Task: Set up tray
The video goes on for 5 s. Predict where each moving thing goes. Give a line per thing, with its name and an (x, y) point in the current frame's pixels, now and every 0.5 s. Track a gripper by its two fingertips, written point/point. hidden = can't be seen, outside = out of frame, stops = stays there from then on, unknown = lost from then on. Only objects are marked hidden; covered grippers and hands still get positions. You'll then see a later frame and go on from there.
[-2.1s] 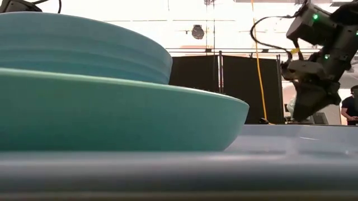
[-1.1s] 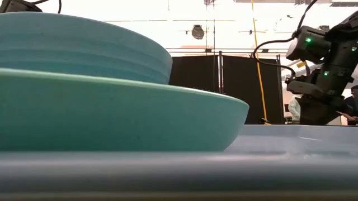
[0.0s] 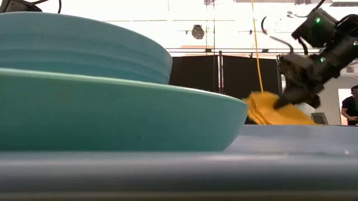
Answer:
yellow cloth napkin: (278, 113) (303, 95) (327, 78) hidden (309, 75) (292, 101) (284, 114) (282, 121) stops
black robot gripper: (274, 108)/(277, 106) outside outside outside outside (286, 84)/(291, 85) (282, 102)/(287, 103) (275, 110)/(280, 111) (273, 99)/(279, 104) (273, 83)/(279, 95) (279, 78)/(283, 94)

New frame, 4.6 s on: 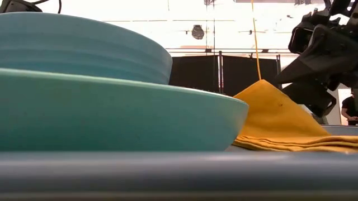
yellow cloth napkin: (282, 122) (284, 125) (292, 140) (292, 140) (292, 140) (292, 140) (292, 139) (295, 139) stops
black robot gripper: (272, 80)/(279, 93) (276, 82)/(279, 97) (261, 99)/(262, 109) (264, 111)/(264, 117) (267, 124)/(266, 125) (271, 136)/(268, 132) (280, 137)/(278, 133) (303, 139)/(301, 135) (312, 139)/(309, 135) (305, 140)/(301, 136) (309, 140)/(304, 136)

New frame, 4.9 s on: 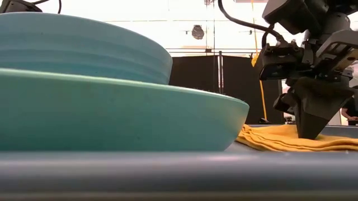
yellow cloth napkin: (295, 139) (296, 139) (291, 138) (289, 137) (288, 136) stops
black robot gripper: (305, 140)/(301, 136) (316, 140)/(310, 137) (294, 138)/(290, 135) (290, 138)/(286, 134) (280, 137)/(278, 134) (277, 137)/(274, 133) (255, 87)/(253, 84) (228, 41)/(226, 38) (229, 56)/(233, 54) (239, 86)/(249, 85) (248, 116)/(265, 116)

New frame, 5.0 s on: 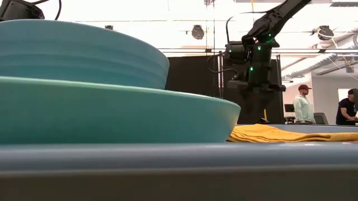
knife with pale handle: hidden hidden hidden hidden hidden (253, 71) (302, 59) (314, 95) (311, 112) (309, 104) (289, 93)
black robot gripper: (248, 116)/(265, 116) (255, 132)/(272, 133) (257, 135)/(268, 135) (260, 135)/(265, 135) (265, 123)/(269, 124) (246, 68)/(251, 67) (298, 58)/(304, 55) (326, 89)/(333, 89) (311, 109)/(318, 108) (304, 102)/(311, 101) (283, 93)/(289, 92)

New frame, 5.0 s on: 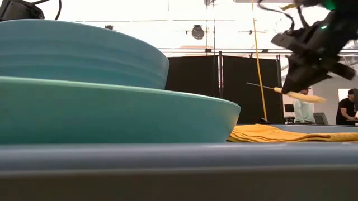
knife with pale handle: (289, 93) (277, 120) hidden hidden hidden hidden hidden hidden hidden hidden hidden
black robot gripper: (283, 93)/(289, 92) (273, 120)/(277, 121) (271, 130)/(276, 131) (249, 106)/(264, 112) (225, 78)/(234, 89) (221, 98)/(234, 106) (217, 118)/(235, 122) (216, 130)/(234, 132) (217, 129)/(230, 131) (219, 124)/(224, 126) (228, 113)/(233, 114)

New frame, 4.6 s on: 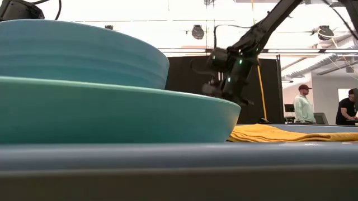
orange-handled fork: hidden hidden hidden (287, 94) (289, 113) (289, 130) (282, 135) (278, 138) stops
green plate: (114, 114) (114, 114) (114, 114) (116, 114) (122, 114) (127, 114) stops
light blue bowl: (79, 70) (79, 70) (79, 70) (82, 70) (88, 71) (93, 71) stops
black robot gripper: (219, 123)/(223, 124) (231, 110)/(235, 111) (242, 97)/(248, 97) (250, 95)/(256, 96) (252, 110)/(258, 111) (252, 121)/(258, 124) (248, 116)/(253, 127) (243, 100)/(248, 114) (224, 81)/(229, 88) (196, 76)/(201, 81) (188, 79)/(198, 86)

